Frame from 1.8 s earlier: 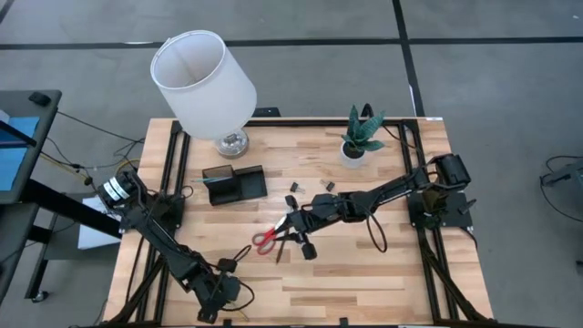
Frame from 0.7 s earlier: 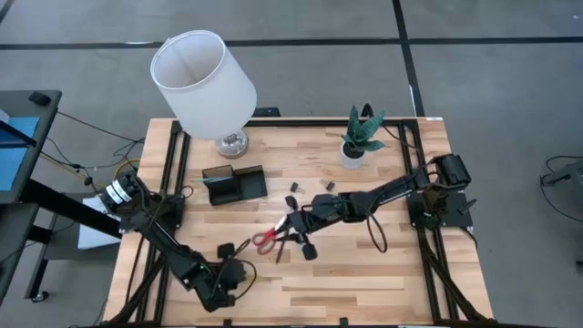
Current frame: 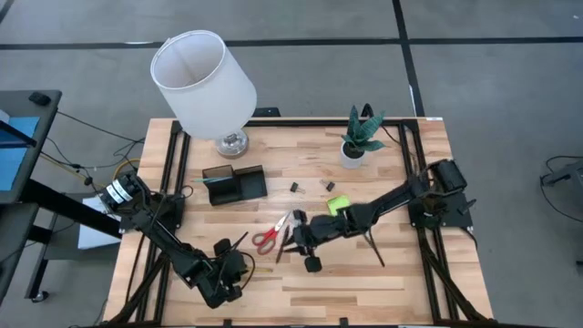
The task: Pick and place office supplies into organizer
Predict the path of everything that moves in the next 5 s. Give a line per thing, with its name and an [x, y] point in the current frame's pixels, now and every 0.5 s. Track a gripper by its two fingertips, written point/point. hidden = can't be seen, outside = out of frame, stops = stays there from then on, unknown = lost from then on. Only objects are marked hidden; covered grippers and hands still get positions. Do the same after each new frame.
robot's left gripper: [245, 263]/[246, 268] [250, 262]/[252, 267] [252, 262]/[253, 266] [252, 262]/[253, 266] [252, 263]/[253, 267] [251, 269]/[253, 273] [251, 272]/[253, 276] [251, 271]/[253, 275] [251, 271]/[252, 275] [251, 271]/[252, 275] [254, 276]/[254, 281]
robot's right gripper: [283, 252]/[282, 248] [274, 264]/[273, 259] [275, 268]/[275, 263] [275, 270]/[275, 265] [274, 270]/[273, 265] [272, 276]/[271, 263] [266, 283]/[266, 271] [272, 281]/[271, 271] [276, 279]/[276, 273] stops

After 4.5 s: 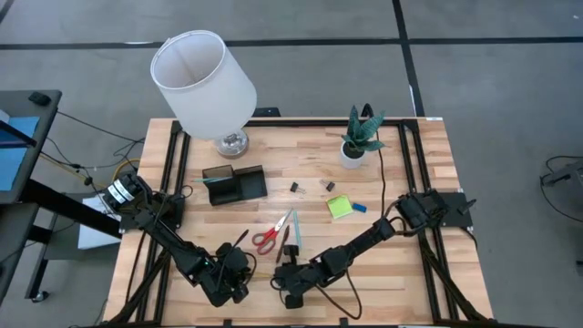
robot's right gripper: [277, 276]/[277, 275] [275, 276]/[275, 276] [275, 273]/[275, 273] [271, 271]/[271, 271] [272, 272]/[272, 272] [273, 274]/[273, 268] [271, 274]/[271, 267] [270, 277]/[270, 273] [268, 274]/[268, 274] [259, 274]/[259, 274] [264, 274]/[264, 274]

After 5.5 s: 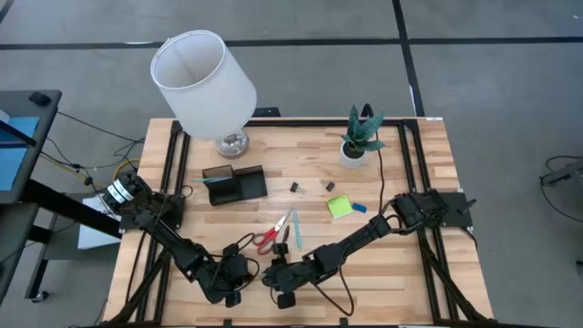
robot's left gripper: [252, 278]/[252, 279] [252, 277]/[252, 279] [252, 278]/[252, 280] [253, 279]/[253, 282] [253, 277]/[253, 285] [252, 276]/[253, 283] [252, 277]/[253, 284] [252, 277]/[253, 284] [252, 277]/[253, 284] [252, 277]/[253, 284] [252, 286]/[252, 293]

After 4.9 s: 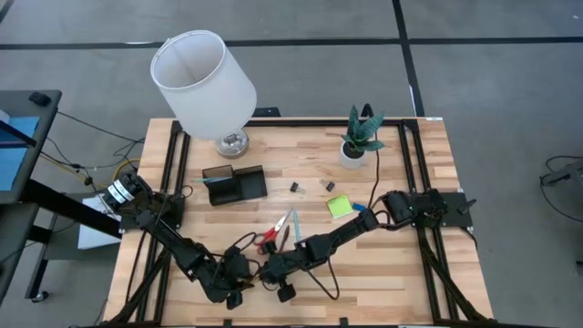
yellow pencil: [250, 281] [250, 283] [250, 284] [252, 280] hidden hidden hidden hidden hidden [210, 170] [208, 170]
robot's left gripper: [253, 281]/[253, 288] [242, 294]/[243, 301] [234, 296]/[235, 302] [235, 296]/[235, 297] [227, 264]/[227, 264] [228, 196]/[228, 197] [219, 157]/[219, 158] [201, 164]/[201, 164] [193, 168]/[192, 169] [206, 159]/[203, 161] [224, 161]/[223, 165]
robot's right gripper: [263, 278]/[263, 278] [262, 278]/[262, 278] [263, 277]/[263, 277] [264, 278]/[263, 276] [274, 220]/[274, 216] [278, 208]/[279, 204] [293, 213]/[293, 209] [293, 213]/[294, 210] [292, 211]/[292, 208] [291, 207]/[292, 204] [295, 204]/[296, 201]

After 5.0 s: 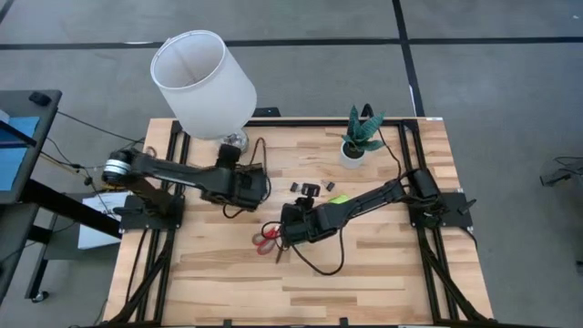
light blue pen: hidden [297, 229] [297, 229] [297, 229] [297, 229] [299, 230] [301, 231] [305, 233] stops
robot's left gripper: [224, 161]/[223, 165] [234, 190]/[235, 194] [266, 228]/[265, 232] [292, 235]/[291, 239] [297, 235]/[295, 238] [305, 238]/[300, 244] [302, 240]/[301, 241] [308, 236]/[308, 236] stops
robot's right gripper: [295, 204]/[296, 201] [318, 226]/[320, 223] [304, 251]/[306, 248] [296, 249]/[298, 246] [314, 264]/[315, 262] [322, 258]/[322, 256] [321, 255]/[322, 253] [318, 250]/[320, 246] [321, 245]/[323, 239] [320, 241]/[322, 235] [319, 246]/[322, 240]

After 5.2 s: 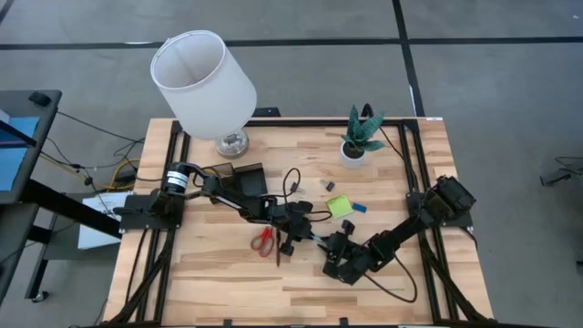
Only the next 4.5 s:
light blue pen: [308, 234] [308, 234] [309, 234] [309, 234] [309, 232] [309, 226] [307, 220] stops
robot's left gripper: [309, 236]/[308, 237] [309, 236]/[309, 237] [314, 236]/[313, 240] [313, 238]/[312, 239] [314, 236]/[313, 239] [313, 221]/[311, 228] [299, 228]/[296, 235] [307, 221]/[305, 227] [309, 218]/[307, 224] [314, 229]/[314, 230]
robot's right gripper: [323, 248]/[325, 242] [323, 241]/[323, 240] [323, 240]/[323, 240] [319, 239]/[322, 235] [322, 237]/[322, 237] [319, 235]/[319, 235] [316, 225]/[316, 225] [316, 227]/[316, 227] [317, 227]/[317, 226] [318, 227]/[320, 224]

